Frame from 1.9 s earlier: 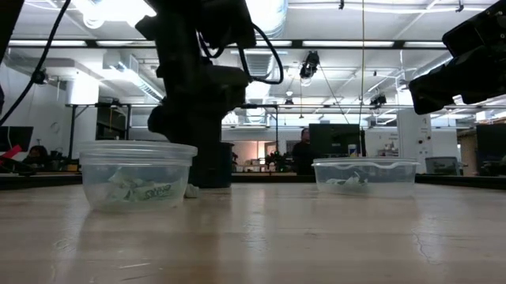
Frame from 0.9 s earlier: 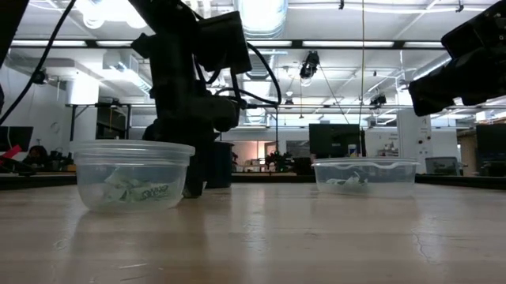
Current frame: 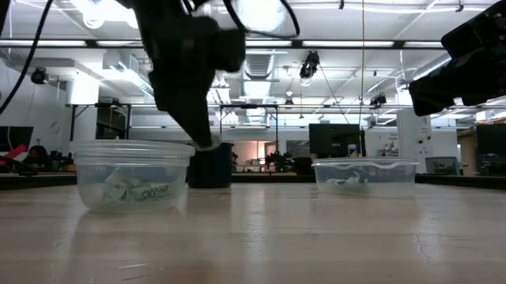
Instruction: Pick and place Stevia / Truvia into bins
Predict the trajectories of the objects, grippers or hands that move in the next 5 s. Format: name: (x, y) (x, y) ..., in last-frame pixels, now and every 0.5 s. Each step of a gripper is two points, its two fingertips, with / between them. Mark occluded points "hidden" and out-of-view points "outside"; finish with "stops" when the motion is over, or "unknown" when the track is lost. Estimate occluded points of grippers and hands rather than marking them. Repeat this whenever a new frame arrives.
small green and white sweetener packet: (206, 143) (180, 113) (136, 190) stops
robot's left gripper: (207, 146)/(208, 146) (181, 114)/(181, 114) (175, 116)/(173, 110) (183, 114)/(179, 107) (234, 82)/(229, 76) (174, 61)/(168, 56) (142, 69)/(135, 64) (119, 15)/(109, 6) (121, 28)/(113, 21) (122, 71)/(114, 68) (125, 83)/(117, 81)

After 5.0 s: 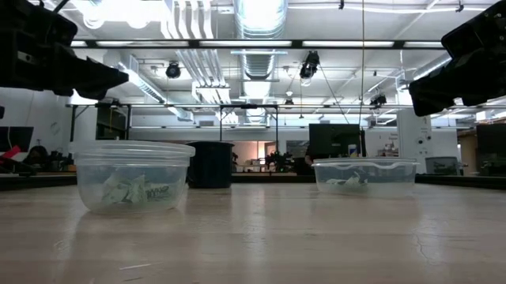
robot's left gripper: (125, 83)/(117, 81) (126, 88)/(119, 88) (127, 93)/(119, 94) stops

